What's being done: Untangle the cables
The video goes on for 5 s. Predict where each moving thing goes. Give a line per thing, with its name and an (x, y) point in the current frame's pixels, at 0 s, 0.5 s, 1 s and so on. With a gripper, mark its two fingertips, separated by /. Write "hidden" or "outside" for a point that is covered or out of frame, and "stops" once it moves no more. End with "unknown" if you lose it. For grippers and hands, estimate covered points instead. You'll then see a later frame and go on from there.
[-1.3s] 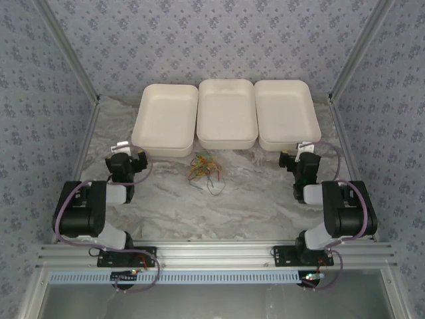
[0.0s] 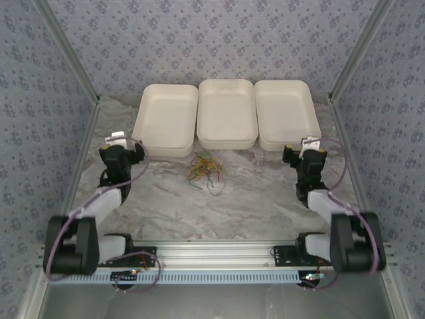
red cable: (202, 169) (202, 169) (202, 169) (202, 169) (202, 167) (199, 162) (201, 154) (213, 152) (220, 152) (209, 150) (206, 150)
red cable: (207, 169) (207, 169) (207, 169) (207, 169) (207, 168) (203, 162) (201, 157) (210, 157) (217, 158) (207, 157) (205, 158)
green cable: (202, 173) (202, 173) (202, 173) (202, 173) (201, 172) (198, 167) (197, 159) (208, 158) (217, 161) (206, 159) (205, 159)
green cable: (203, 164) (203, 164) (203, 164) (203, 164) (202, 164) (199, 160) (198, 152) (208, 151) (215, 152) (204, 152) (201, 151)
yellow cable: (201, 169) (201, 169) (201, 169) (201, 169) (201, 167) (198, 161) (197, 155) (208, 155) (216, 157) (205, 157) (203, 156)
yellow cable: (211, 175) (211, 175) (211, 175) (211, 175) (211, 173) (211, 163) (214, 148) (219, 146) (222, 147) (213, 144) (211, 142)
robot's left gripper: (111, 147)/(135, 142) (113, 143)/(133, 130) (177, 190)/(195, 188) (177, 179)/(194, 174) (185, 177)/(198, 175) (184, 176)/(185, 176) (194, 168)/(195, 168) (205, 165)/(205, 165) (216, 169)/(217, 169) (204, 167)/(205, 167) (203, 166)/(203, 166)
robot's right gripper: (291, 146)/(315, 149) (289, 130)/(310, 138) (223, 180)/(242, 180) (217, 176)/(233, 178) (217, 178)/(222, 178) (234, 166)/(234, 166) (249, 164)/(253, 164) (230, 160)/(245, 164) (224, 159)/(227, 162) (242, 147)/(242, 147) (217, 160)/(232, 166)

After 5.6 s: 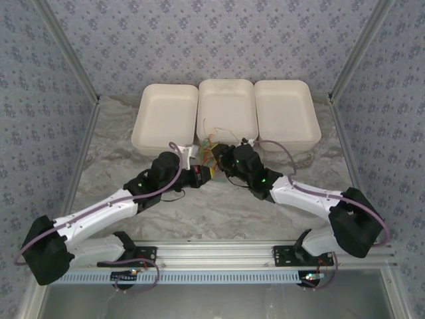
red cable: (212, 150) (218, 142) (220, 154) (212, 154) (201, 149) (193, 148) (164, 158) (169, 160) (176, 156) (182, 151) (182, 152)
red cable: (212, 159) (224, 157) (231, 165) (229, 169) (233, 169) (236, 171) (260, 176) (257, 183) (256, 185) stops
green cable: (214, 162) (230, 163) (239, 169) (239, 172) (241, 171) (242, 170) (263, 176) (262, 183) (258, 188) (254, 192) (254, 193)
green cable: (209, 152) (224, 149) (228, 158) (221, 161) (215, 162) (211, 163) (238, 172) (234, 175) (232, 176) stops
yellow cable: (211, 156) (227, 146) (230, 152) (223, 158) (219, 157) (216, 157) (247, 163) (242, 173) (241, 177) (241, 181) (240, 181)
yellow cable: (214, 140) (224, 136) (227, 143) (218, 144) (210, 141) (205, 144) (244, 150) (242, 155) (237, 161) (232, 168) (230, 168)
robot's left gripper: (213, 171)/(213, 171) (191, 172)/(201, 171) (201, 177)/(209, 176) (213, 165)/(218, 164) (202, 162)/(203, 162) (181, 160)/(182, 160) (155, 162)/(156, 162) (163, 161)/(163, 160) (170, 151)/(170, 151) (174, 151)/(175, 151) (174, 152)/(175, 151)
robot's right gripper: (213, 148)/(214, 152) (228, 143)/(229, 143) (229, 153)/(230, 153) (221, 159)/(222, 159) (228, 156)/(229, 156) (235, 156)/(236, 156) (262, 161)/(263, 161) (255, 170)/(259, 170) (232, 168)/(245, 170) (192, 167)/(203, 169) (187, 164)/(187, 164)

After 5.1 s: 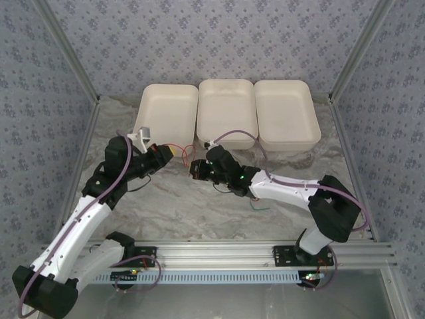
red cable: (182, 152) (186, 152) (192, 154) (207, 153) (214, 154) (214, 157) (209, 152) (205, 142) (211, 143) (225, 138) (244, 129)
robot's left gripper: (174, 151)/(174, 151) (163, 147)/(163, 146) (150, 162)/(151, 162) (162, 175)/(163, 175) (160, 168)/(161, 168) (165, 169)/(166, 169) (182, 156)/(183, 156) (182, 150)/(183, 150) (184, 153)/(185, 153) (199, 170)/(200, 171) (203, 187)/(208, 191)
robot's right gripper: (191, 166)/(191, 166) (222, 161)/(222, 161) (247, 153)/(248, 153) (268, 136)/(268, 136) (276, 135)/(277, 134) (268, 151)/(273, 141) (258, 152)/(273, 151) (226, 143)/(230, 156) (215, 139)/(215, 143) (241, 113)/(241, 113) (242, 117)/(242, 117)

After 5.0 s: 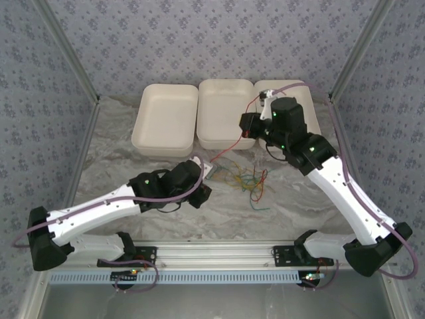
red cable: (244, 129) (246, 125) (230, 138) (226, 139) (207, 130) (168, 111) (167, 109) (170, 111) (171, 116) stops
robot's left gripper: (203, 187)/(208, 190) (185, 171)/(200, 181) (215, 150)/(231, 161) (226, 151)/(227, 151) (213, 144)/(213, 145) (170, 116)/(170, 116) (172, 104)/(173, 104) (175, 116)/(175, 115) (169, 122)/(176, 115) (191, 147)/(201, 142) (219, 181)/(231, 178)
robot's right gripper: (242, 118)/(242, 118) (245, 110)/(246, 110) (228, 128)/(228, 128) (223, 132)/(224, 132) (220, 130)/(230, 130) (239, 151)/(251, 150) (237, 173)/(248, 170) (225, 168)/(239, 165) (235, 146)/(250, 147) (261, 161)/(275, 166) (255, 169)/(264, 170)

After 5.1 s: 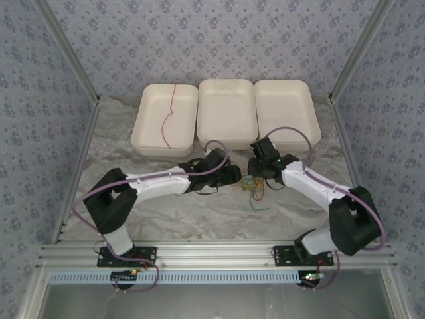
red cable: (258, 185) (258, 183) (259, 183) (258, 177) (264, 172) (264, 175) (260, 181) (262, 189) stops
green cable: (254, 193) (254, 193) (254, 193) (239, 189) (219, 185) (220, 188) (219, 192) (214, 198) (222, 197) (233, 195) (233, 195)
green cable: (232, 177) (236, 178) (238, 178) (223, 176) (198, 174) (200, 179) (197, 185) stops
yellow cable: (242, 181) (242, 181) (243, 181) (222, 179) (195, 174) (194, 182) (191, 191) stops
yellow cable: (230, 171) (233, 172) (234, 173) (215, 168) (188, 163) (186, 173) (181, 182) stops
robot's left gripper: (225, 178)/(237, 175) (225, 178)/(238, 174) (228, 179)/(237, 176) (205, 171)/(205, 170) (176, 163)/(176, 163) (178, 179)/(178, 179) (166, 183)/(166, 182) (162, 177)/(172, 169) (209, 190)/(221, 187) (239, 192)/(252, 189) (242, 196)/(253, 189)
robot's right gripper: (253, 167)/(262, 169) (254, 163)/(264, 165) (258, 169)/(263, 170) (267, 157)/(268, 157) (274, 153)/(275, 153) (272, 157)/(273, 157) (264, 161)/(265, 161) (266, 173)/(270, 174) (276, 174)/(286, 177) (273, 192)/(279, 196) (273, 193)/(278, 197)

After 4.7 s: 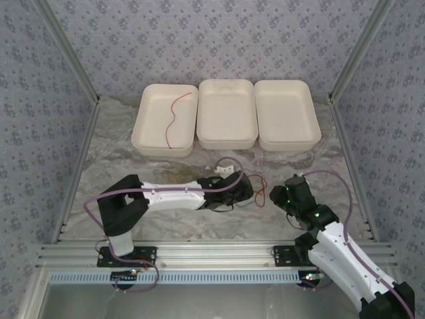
red cable: (260, 187) (260, 187) (260, 187) (261, 175) (262, 162) (260, 150) (251, 148) (246, 149) (242, 148) (237, 147) (233, 143)
green cable: (233, 195) (233, 195) (233, 195) (234, 187) (235, 179) (236, 175) (234, 174) stops
robot's left gripper: (235, 194)/(248, 189) (246, 199)/(256, 191) (253, 194)/(254, 194) (259, 184)/(259, 184) (268, 160)/(268, 160) (265, 146)/(266, 146) (254, 142)/(254, 142) (247, 143)/(247, 143) (242, 142)/(242, 142) (239, 142)/(239, 142) (220, 133)/(220, 133)
robot's right gripper: (274, 192)/(279, 196) (273, 193)/(278, 197) (274, 194)/(279, 197) (275, 192)/(280, 196) (275, 185)/(279, 189) (275, 175)/(277, 178) (263, 164)/(265, 167) (246, 165)/(253, 164) (239, 162)/(244, 160) (235, 156)/(237, 155) (238, 155)/(238, 155)

